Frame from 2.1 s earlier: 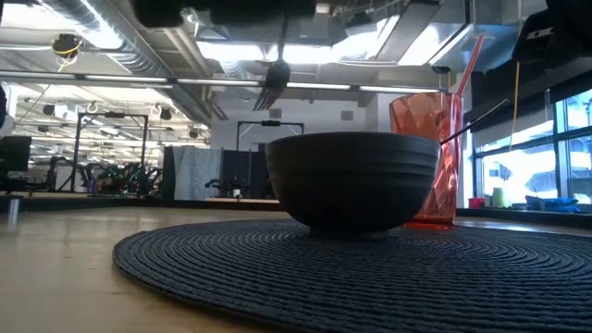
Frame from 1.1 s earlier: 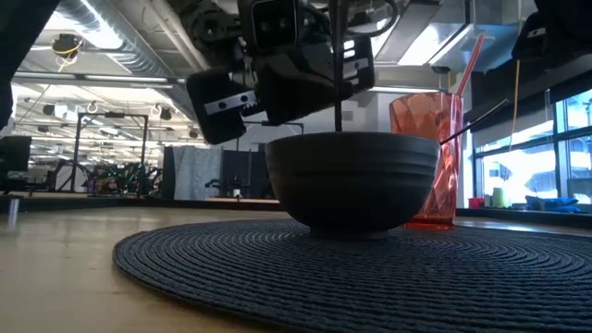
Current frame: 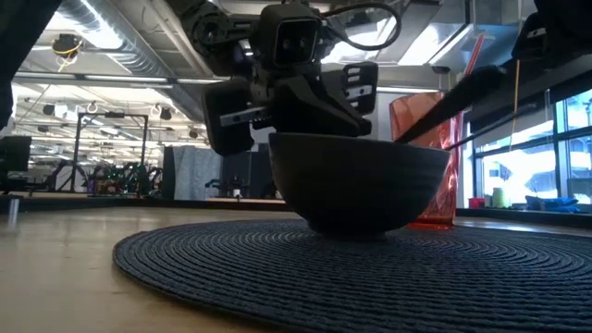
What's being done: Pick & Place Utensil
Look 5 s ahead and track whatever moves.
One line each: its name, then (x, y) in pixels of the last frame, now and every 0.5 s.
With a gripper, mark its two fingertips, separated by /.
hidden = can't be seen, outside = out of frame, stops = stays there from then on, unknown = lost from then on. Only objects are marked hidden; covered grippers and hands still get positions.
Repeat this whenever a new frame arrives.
robot's left gripper: (365, 131)/(362, 132) (362, 126)/(361, 126) (323, 2)/(323, 2) (209, 20)/(209, 20) (166, 45)/(166, 45) (159, 55)/(159, 55) (159, 58)/(159, 58) (159, 61)/(159, 61) (160, 64)/(160, 64) stops
robot's right gripper: outside outside outside (529, 4)/(528, 4) (521, 18)/(521, 19) outside (496, 20)/(496, 20) outside (499, 17)/(499, 17) outside (508, 2)/(508, 2)

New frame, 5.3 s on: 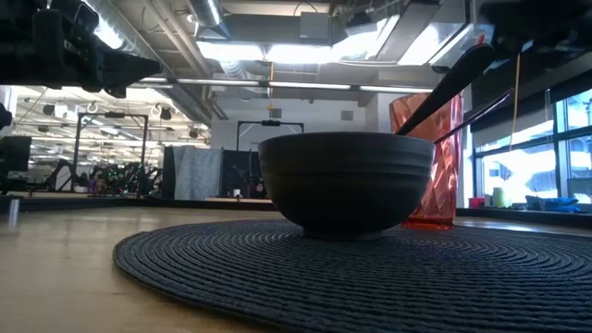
robot's left gripper: (160, 68)/(160, 68) (160, 71)/(160, 71) (161, 76)/(161, 76) (162, 81)/(162, 81) (163, 84)/(163, 84) (162, 83)/(162, 83) (165, 107)/(165, 107) (165, 97)/(165, 97) (164, 87)/(164, 87) (155, 62)/(155, 62) (154, 61)/(154, 61)
robot's right gripper: (484, 17)/(484, 17) outside (524, 32)/(524, 32) (511, 69)/(511, 69) (488, 82)/(488, 82) (492, 74)/(492, 74) (492, 74)/(492, 74) (478, 101)/(478, 101) (472, 103)/(472, 103) (485, 72)/(485, 72) (485, 69)/(483, 70)

